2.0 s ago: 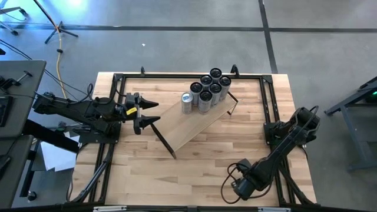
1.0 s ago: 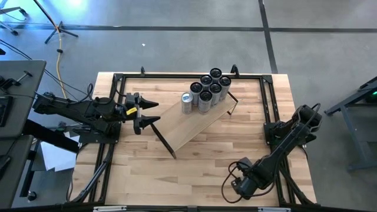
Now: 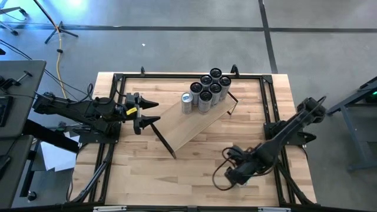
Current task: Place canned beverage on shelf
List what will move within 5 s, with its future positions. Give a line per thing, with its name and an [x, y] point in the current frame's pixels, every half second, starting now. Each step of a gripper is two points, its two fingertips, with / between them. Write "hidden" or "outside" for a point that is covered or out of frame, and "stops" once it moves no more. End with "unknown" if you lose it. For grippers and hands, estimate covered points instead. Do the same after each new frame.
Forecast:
silver beverage can: [239, 182] [239, 182] [239, 182] [239, 182] [238, 182] [238, 181] [238, 181] [238, 181] [235, 178] [226, 171] [219, 165]
robot's right gripper: [228, 173]/[236, 165] [245, 176]/[250, 165] [256, 191]/[257, 177] [247, 190]/[249, 177] [235, 187]/[239, 174] [234, 186]/[238, 173] [240, 190]/[244, 177] [243, 191]/[246, 180] [243, 185]/[244, 184] [232, 176]/[232, 176] [222, 171]/[222, 171]

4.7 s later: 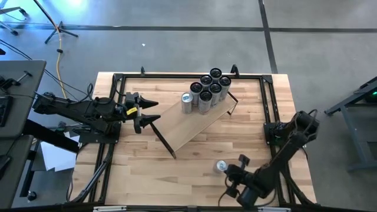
robot's right gripper: [226, 172]/[226, 172] [231, 175]/[231, 175] [239, 176]/[239, 176] [234, 178]/[234, 178] [227, 178]/[228, 177] [227, 184]/[228, 173] [227, 186]/[228, 171] [227, 186]/[228, 171] [224, 180]/[227, 166] [222, 174]/[226, 159] [217, 175]/[220, 161]

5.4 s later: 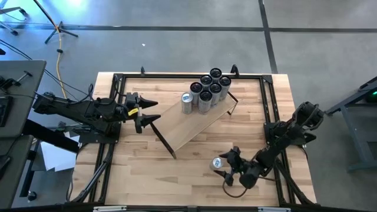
silver beverage can: [217, 164] [217, 164] [217, 164] [217, 164] [218, 161] [219, 157] [218, 152] [210, 146] [202, 140] [194, 136] [198, 128]
robot's right gripper: [214, 171]/[218, 157] [214, 173]/[217, 159] [212, 170]/[216, 157] [211, 171]/[215, 157] [211, 168]/[214, 158] [212, 170]/[214, 161] [211, 158]/[212, 148] [201, 147]/[204, 136] [197, 136]/[201, 126] [187, 139]/[192, 129] [191, 130]/[198, 122]

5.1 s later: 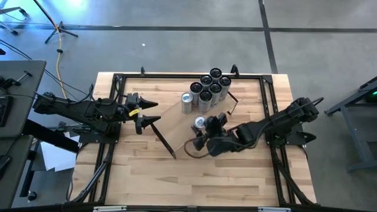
silver beverage can: [200, 126] [198, 117] [194, 117] stops
robot's right gripper: [192, 128]/[199, 120] [192, 118]/[200, 112] [189, 117]/[197, 111] [189, 117]/[197, 111] [189, 117]/[197, 111] [188, 118]/[196, 112] [188, 118]/[196, 111] [187, 119]/[200, 109] [190, 123]/[201, 111] [195, 131]/[205, 119] [203, 144]/[210, 129]

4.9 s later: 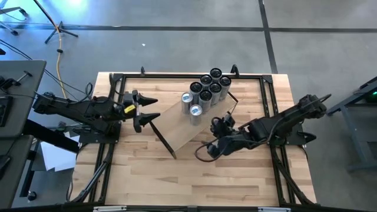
robot's left gripper: [158, 102]/[160, 114] [158, 101]/[157, 115] [154, 111]/[153, 116] [145, 108]/[145, 108] [147, 109]/[147, 109] stops
robot's right gripper: [202, 141]/[210, 126] [202, 150]/[207, 133] [201, 141]/[202, 139] [205, 144]/[205, 144] [199, 127]/[199, 127] [200, 122]/[200, 122] [197, 124]/[197, 124] [194, 126]/[194, 126] [195, 123]/[195, 123] [195, 120]/[195, 120] [193, 119]/[193, 119]

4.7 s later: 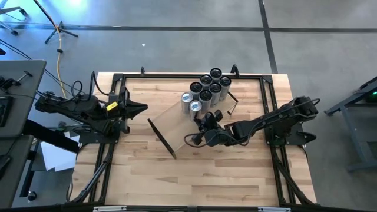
robot's right gripper: [194, 119]/[194, 119] [192, 122]/[192, 122] [193, 121]/[193, 121] [193, 119]/[193, 119] [192, 119]/[192, 119] [189, 128]/[189, 128] [208, 120]/[208, 120] [213, 123]/[213, 123] [226, 120]/[226, 120] [233, 115]/[233, 115] [235, 119]/[235, 119]

